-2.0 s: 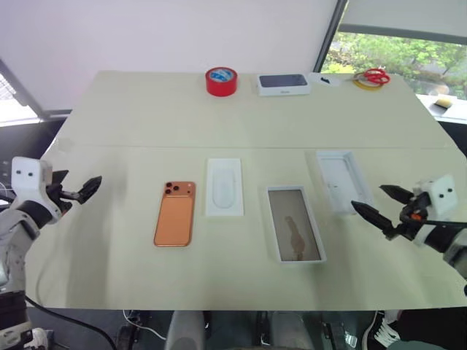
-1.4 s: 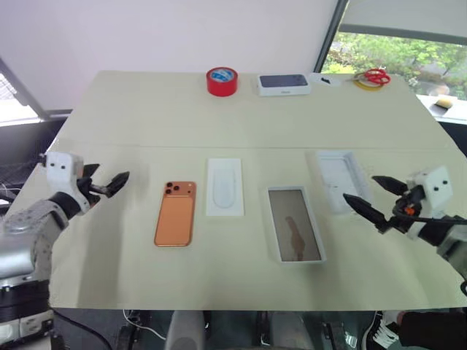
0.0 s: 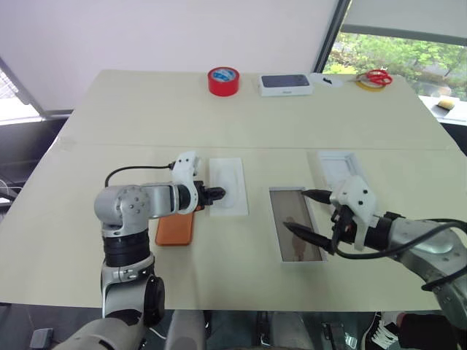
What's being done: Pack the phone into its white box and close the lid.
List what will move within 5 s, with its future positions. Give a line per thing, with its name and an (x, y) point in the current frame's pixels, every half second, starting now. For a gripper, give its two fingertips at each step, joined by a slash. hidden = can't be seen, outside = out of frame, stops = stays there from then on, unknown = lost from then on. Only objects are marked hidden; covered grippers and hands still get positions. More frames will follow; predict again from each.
orange phone: (175, 214) (175, 214) (175, 214) (175, 214) (175, 214) (175, 214) (175, 214) (169, 215) (173, 215) (187, 213) (194, 210)
white insert tray: (228, 187) (231, 180) (224, 168) (205, 149) (233, 176) (262, 202) (259, 201) (254, 201) (257, 201) stops
white box base with brown interior: (296, 224) (296, 224) (299, 220) (259, 201) (259, 201) (259, 201) (259, 201) (254, 202) (257, 202) stops
left gripper: (225, 192)/(222, 195) (220, 183)/(218, 190) (213, 171)/(211, 175) (194, 154)/(192, 157) (222, 174)/(220, 178) (250, 195)/(247, 198) (214, 177)/(198, 177) (165, 195)/(144, 192) (174, 209)/(158, 213) (195, 209)/(177, 213) (204, 206)/(187, 211)
right gripper: (283, 222)/(301, 192) (285, 271)/(292, 231) (291, 258)/(293, 253) (253, 238)/(255, 233) (271, 226)/(277, 213) (289, 214)/(299, 193) (263, 184)/(264, 181) (235, 182)/(237, 179) (228, 205)/(230, 201) (221, 206)/(223, 202) (220, 205)/(221, 200)

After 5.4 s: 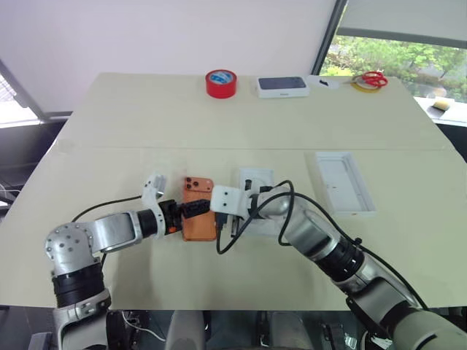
orange phone: (198, 209) (195, 210) (195, 207) (220, 185) (256, 199) (256, 201) (258, 201) (279, 211) (305, 226) stops
white insert tray: (259, 201) (255, 202) (255, 201) (261, 201) (258, 201) (258, 201) (259, 201) (279, 211) (305, 226) stops
white box base with brown interior: (259, 203) (255, 203) (255, 203) (261, 203) (258, 203) (258, 203) (259, 203) (279, 212) (305, 227) stops
left gripper: (212, 204)/(196, 209) (204, 207)/(192, 211) (195, 205)/(190, 209) (217, 184)/(214, 188) (256, 195)/(249, 199) (259, 192)/(243, 196) (243, 201)/(237, 201) (259, 218)/(256, 215) (282, 228)/(279, 225) (285, 231)/(283, 228) (274, 214)/(270, 210)
right gripper: (218, 203)/(220, 199) (215, 205)/(216, 201) (216, 196)/(218, 192) (257, 187)/(259, 185) (301, 207)/(302, 205) (300, 207)/(301, 205) (288, 206)/(289, 203) (298, 211)/(299, 208) (325, 231)/(326, 227) (327, 229)/(329, 225) (330, 209)/(344, 194)

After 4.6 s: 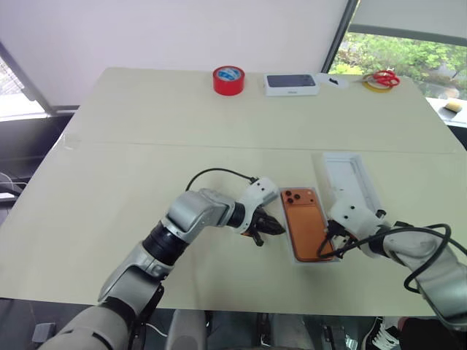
white box lid with orange phone picture: (352, 185) (350, 184) (351, 184) (352, 180) (318, 188) (284, 197) (263, 202) (287, 211) (292, 213) (298, 215) (308, 218)
left gripper: (285, 231)/(282, 228) (271, 210)/(266, 206) (261, 206)/(260, 198) (260, 214)/(258, 206) (254, 206)/(253, 199) (249, 198)/(247, 192) (255, 195)/(253, 189) (283, 209)/(281, 202) (261, 202)/(259, 197) (266, 214)/(263, 209) (282, 225)/(280, 219)
right gripper: (326, 227)/(328, 223) (331, 205)/(348, 187) (324, 182)/(328, 185) (327, 184)/(330, 188) (298, 195)/(301, 199) (270, 207)/(273, 210) (254, 210)/(258, 212) (318, 189)/(329, 198) (321, 201)/(324, 201) (318, 209)/(319, 205) (323, 214)/(324, 210)

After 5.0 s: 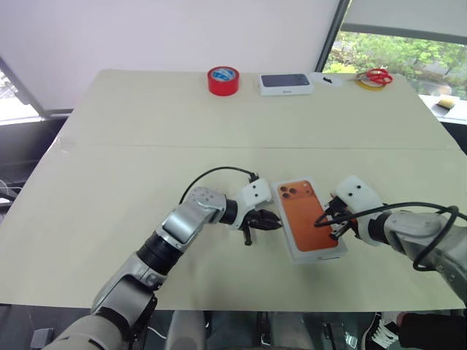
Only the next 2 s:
left gripper: (282, 225)/(280, 219) (285, 225)/(282, 219) (284, 215)/(282, 209) (290, 196)/(286, 191) (269, 177)/(267, 173)
right gripper: (323, 214)/(324, 210) (329, 219)/(331, 215) (335, 224)/(337, 221) (323, 235)/(326, 232) (325, 210)/(328, 208)

